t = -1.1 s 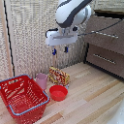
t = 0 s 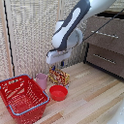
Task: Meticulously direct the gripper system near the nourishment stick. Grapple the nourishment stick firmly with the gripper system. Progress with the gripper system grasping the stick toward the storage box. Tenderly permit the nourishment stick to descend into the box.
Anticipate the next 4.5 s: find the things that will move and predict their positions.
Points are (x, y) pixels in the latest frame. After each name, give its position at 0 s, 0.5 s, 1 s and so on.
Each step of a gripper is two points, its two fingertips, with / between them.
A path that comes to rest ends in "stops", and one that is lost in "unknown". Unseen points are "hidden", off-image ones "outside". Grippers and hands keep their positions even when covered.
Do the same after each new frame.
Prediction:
yellow granola bar box: (59, 77) (59, 77) (59, 77) (61, 73) (63, 61) (65, 48) (56, 43) (43, 51) (31, 64) (24, 74)
gripper: (63, 66)/(55, 69) (65, 75)/(57, 78) (63, 76)/(59, 77) (63, 70)/(61, 71) (66, 58)/(64, 59) (66, 46)/(64, 47) (57, 41)/(55, 42) (44, 47)/(41, 47) (32, 57)/(28, 58) (22, 74)/(18, 75)

